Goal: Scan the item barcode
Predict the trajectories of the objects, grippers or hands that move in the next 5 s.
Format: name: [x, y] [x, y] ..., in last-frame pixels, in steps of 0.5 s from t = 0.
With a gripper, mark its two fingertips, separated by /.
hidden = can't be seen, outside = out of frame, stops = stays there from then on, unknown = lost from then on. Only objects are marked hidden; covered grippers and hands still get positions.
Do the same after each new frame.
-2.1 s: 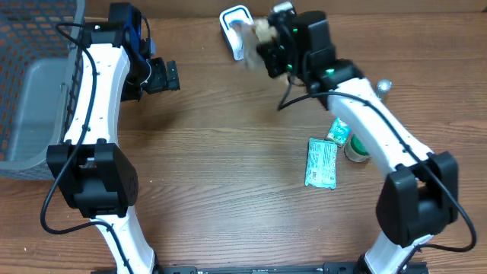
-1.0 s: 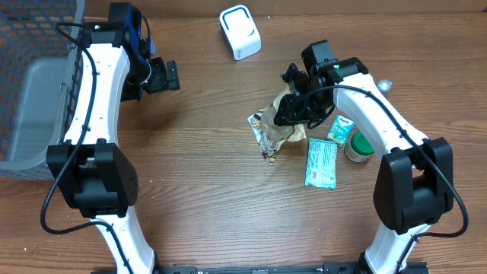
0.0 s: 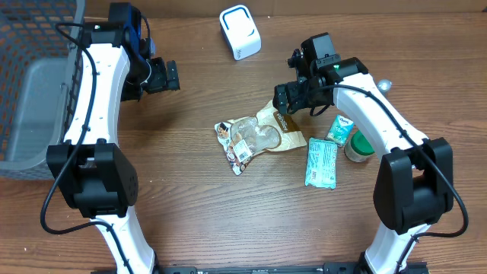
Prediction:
robot's left gripper: [142, 98]/[177, 88] [142, 98]/[177, 88] [142, 98]/[177, 88] [130, 93]/[167, 85] [143, 104]/[177, 98] [144, 98]/[179, 94] [142, 121]/[178, 119] [142, 147]/[177, 145] [139, 159]/[174, 155] [139, 174]/[174, 169] [124, 163]/[164, 159]

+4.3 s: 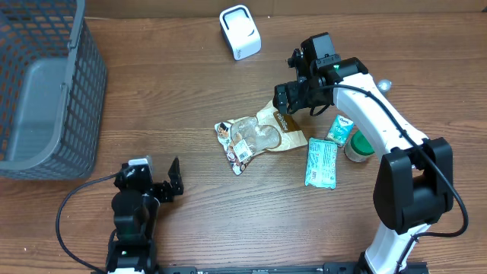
robot's left gripper: [139, 165]/[175, 161] [130, 169]/[167, 164] [123, 162]/[163, 159] stops
robot's right gripper: [278, 105]/[310, 97] [278, 104]/[310, 97] [278, 104]/[310, 97] [278, 104]/[310, 97] [278, 104]/[309, 97] [278, 104]/[310, 97] [279, 103]/[310, 96] [305, 71]/[349, 57] [357, 146]/[408, 131] [358, 179]/[405, 168] [356, 154]/[401, 140]

